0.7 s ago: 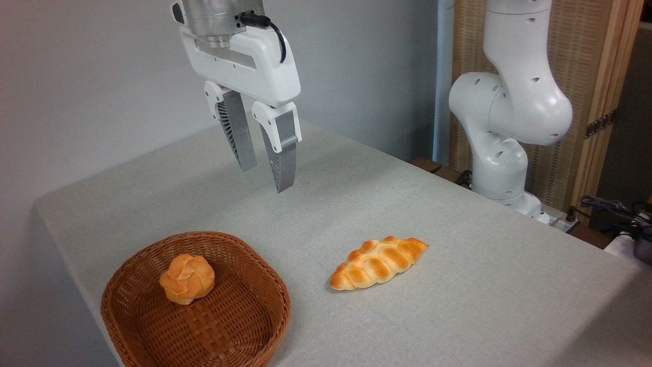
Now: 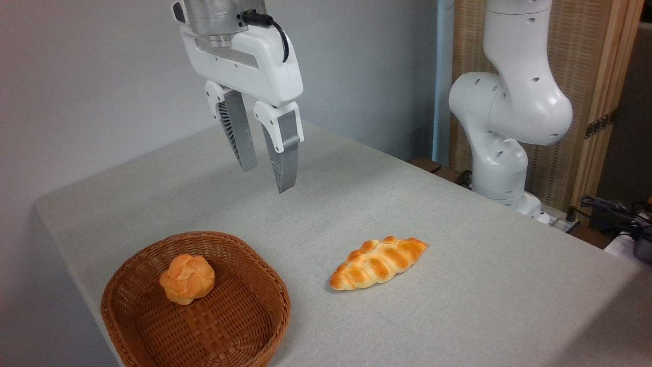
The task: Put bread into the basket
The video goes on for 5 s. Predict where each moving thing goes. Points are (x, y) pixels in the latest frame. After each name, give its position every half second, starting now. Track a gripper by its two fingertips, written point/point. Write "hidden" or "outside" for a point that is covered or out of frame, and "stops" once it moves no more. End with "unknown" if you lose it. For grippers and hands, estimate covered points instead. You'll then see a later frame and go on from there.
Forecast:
long braided bread: (378, 263) (378, 263) (378, 263) (378, 263) (378, 263) (379, 264) (333, 239) (275, 232) (213, 276) (198, 293) (203, 318)
robot gripper: (251, 169)/(286, 190) (288, 178)/(325, 200) (324, 204)/(361, 227) (355, 244)/(389, 269) (361, 254)/(390, 276) (366, 258)/(388, 276) (320, 234)/(343, 250) (265, 227)/(286, 243) (203, 270)/(224, 288) (185, 281)/(210, 307) (183, 286)/(213, 313)

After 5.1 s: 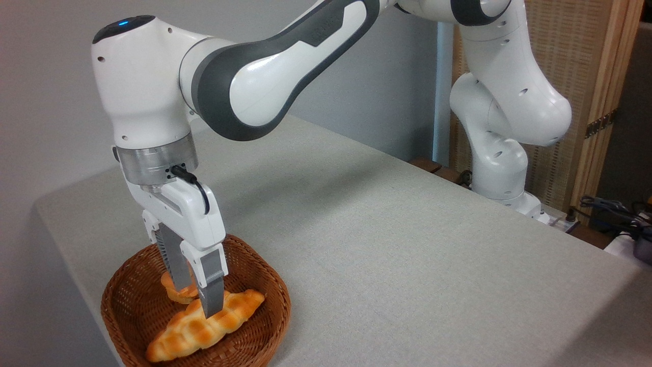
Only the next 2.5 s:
robot gripper: (183, 287)/(214, 314) (172, 272)/(206, 299) (218, 202)/(259, 224) (229, 195)/(269, 217) (241, 188)/(280, 210) (250, 182)/(288, 205)

